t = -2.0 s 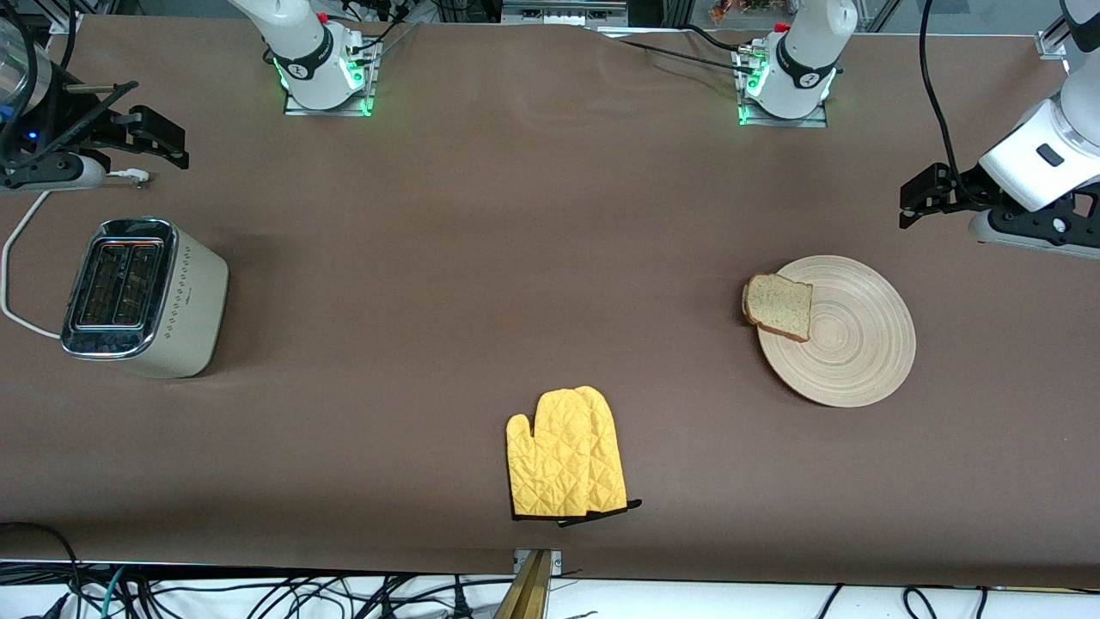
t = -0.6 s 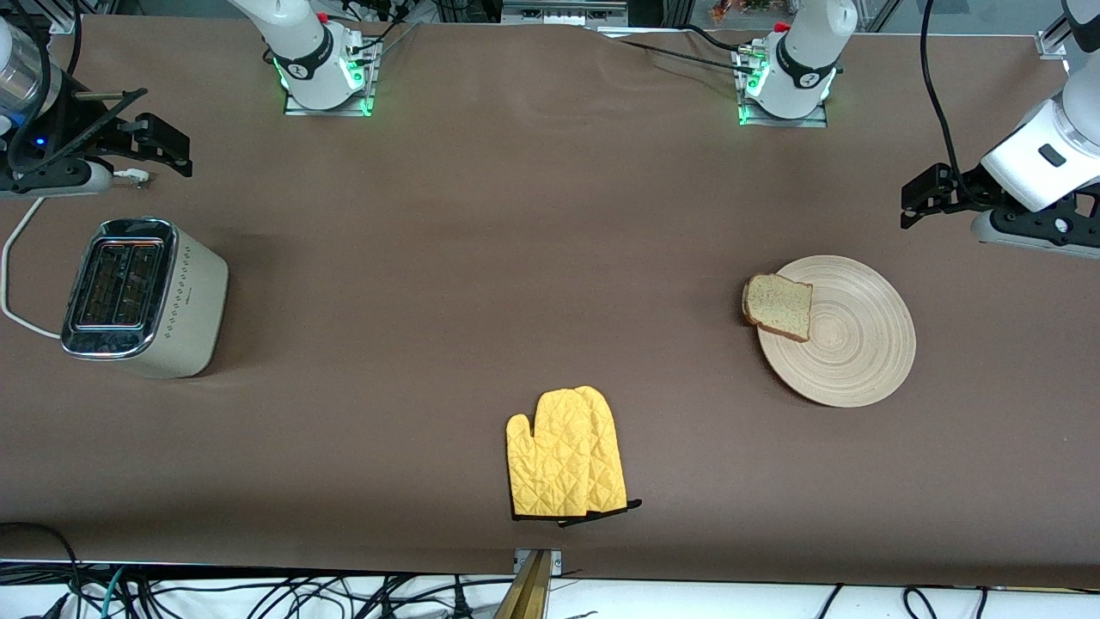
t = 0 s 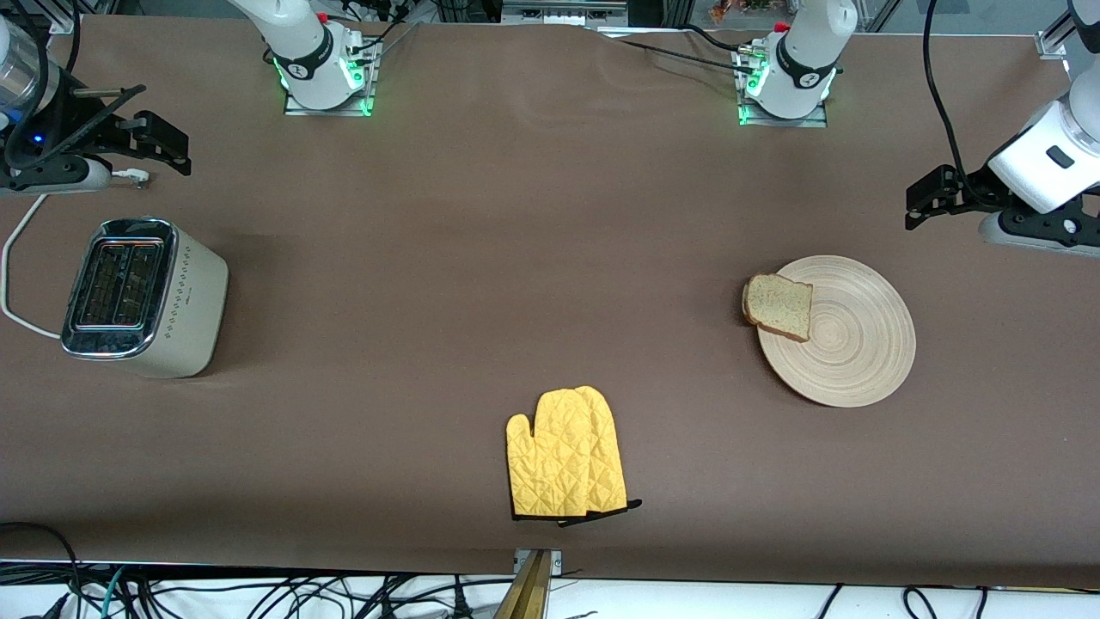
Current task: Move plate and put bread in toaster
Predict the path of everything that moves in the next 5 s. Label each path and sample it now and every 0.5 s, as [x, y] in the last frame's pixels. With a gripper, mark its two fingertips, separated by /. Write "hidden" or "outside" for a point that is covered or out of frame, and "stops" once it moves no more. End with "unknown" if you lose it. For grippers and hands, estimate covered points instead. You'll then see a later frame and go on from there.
robot's left gripper: [911, 224]/[982, 234] [921, 225]/[992, 234] [921, 225]/[992, 233] [920, 224]/[991, 233] [918, 223]/[988, 232] [936, 242]/[1000, 245] [941, 274]/[978, 278] [922, 301]/[942, 311] [896, 313]/[904, 323] [897, 325]/[900, 330] [895, 326]/[896, 328]

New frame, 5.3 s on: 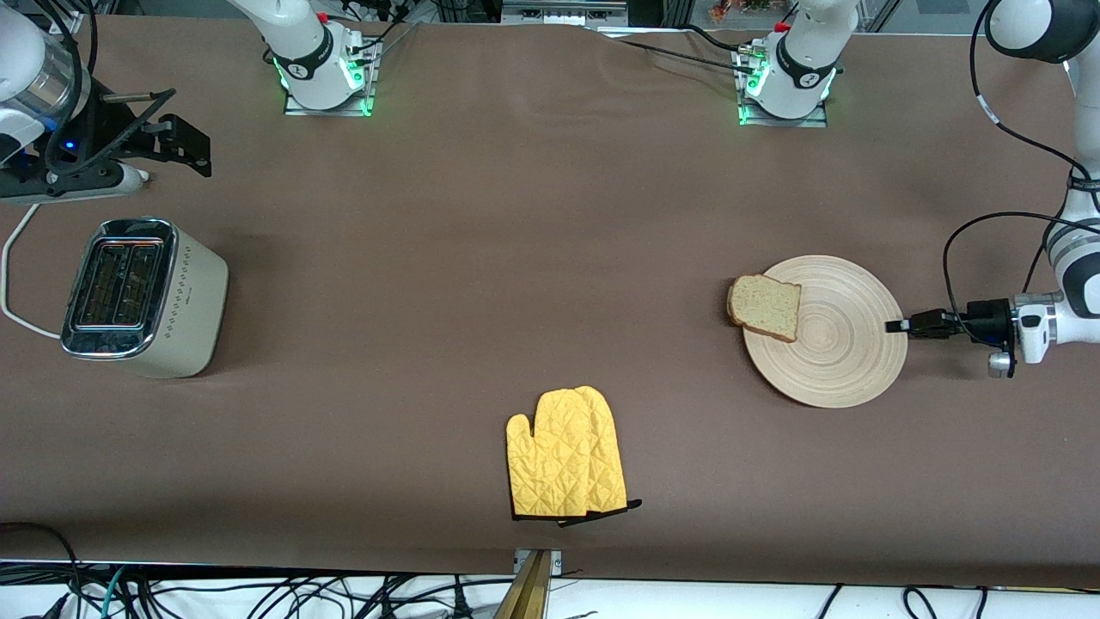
round wooden plate: [825, 330] [764, 333] [703, 335] [626, 332] [584, 316] stops
slice of bread: [765, 308] [706, 305] [648, 301] [573, 301] [531, 291] stops
robot's left gripper: [887, 327]/[888, 328] [852, 332]/[852, 333] [775, 340]/[776, 342] [693, 335]/[694, 336] [645, 314]/[647, 315] [656, 316]/[666, 324] [752, 316]/[778, 341] [842, 315]/[879, 349] [912, 293]/[968, 314] [921, 245]/[993, 257] [913, 226]/[981, 236]
robot's right gripper: [134, 177]/[206, 171] [135, 178]/[206, 171] [136, 181]/[207, 174] [134, 185]/[205, 179] [134, 186]/[205, 180] [134, 186]/[205, 180] [198, 202]/[257, 190] [294, 234]/[343, 229] [391, 252]/[435, 254] [441, 259]/[480, 264] [467, 266]/[503, 274]

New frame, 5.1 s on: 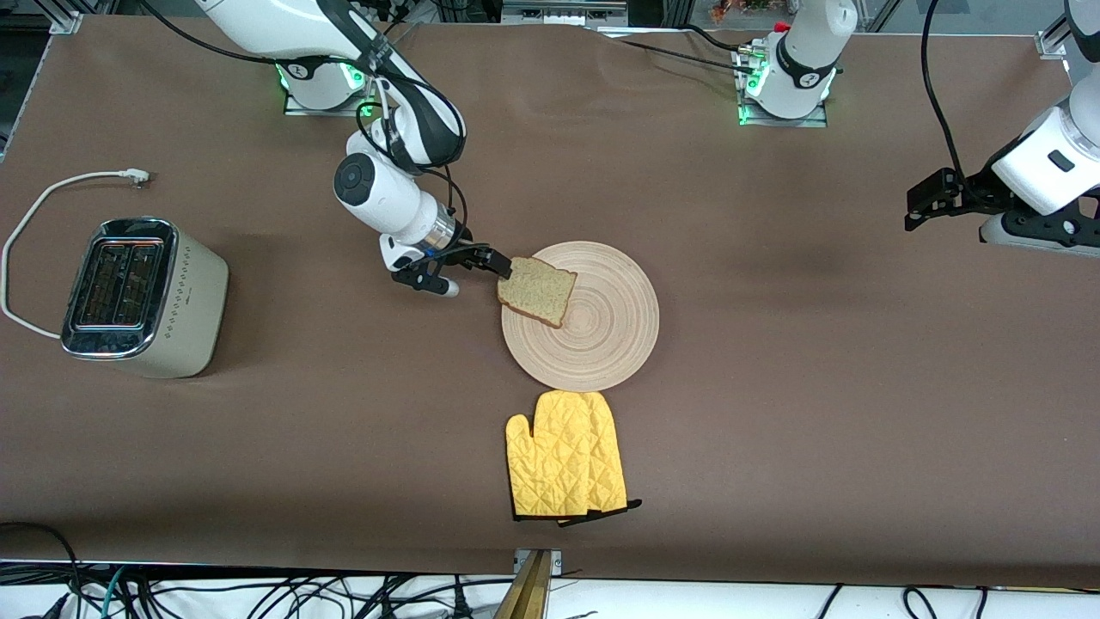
slice of bread: [536, 291] [536, 291] [536, 291] [536, 289] [536, 288] [505, 280] [399, 279] [264, 268] [155, 247] [108, 257] [102, 276]
robot's right gripper: [472, 266]/[507, 275] [480, 272]/[509, 280] [492, 277]/[511, 283] [501, 280]/[505, 282] [504, 281]/[506, 282] [477, 268]/[480, 269] [364, 277]/[367, 277] [207, 264]/[210, 263] [104, 243]/[108, 243] [52, 252]/[57, 252] [45, 278]/[50, 278]

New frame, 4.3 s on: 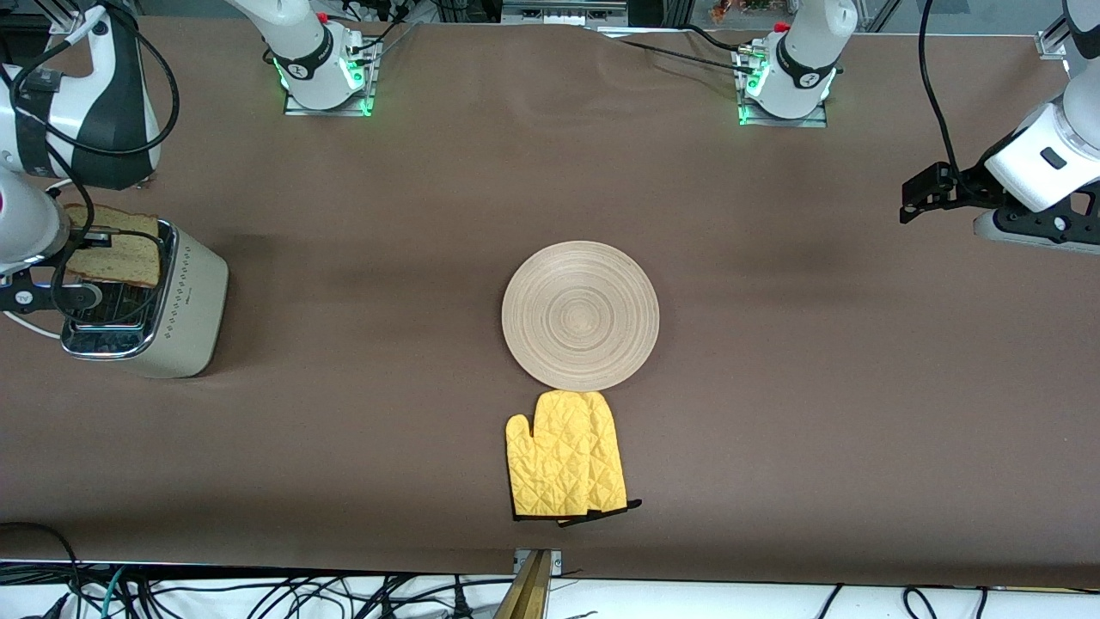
slice of bread: [112, 246] [103, 274] [100, 280] [106, 281] [111, 282] [117, 284] [122, 288] [129, 290] stops
robot's right gripper: [63, 242]/[67, 242] [50, 272]/[55, 272] [40, 278]/[45, 278] [32, 260]/[37, 260] [54, 268]/[58, 268] [77, 283]/[82, 283] [70, 299]/[75, 299] [63, 299]/[88, 299] [62, 300]/[135, 303] [119, 283]/[184, 285] [118, 239]/[185, 234]

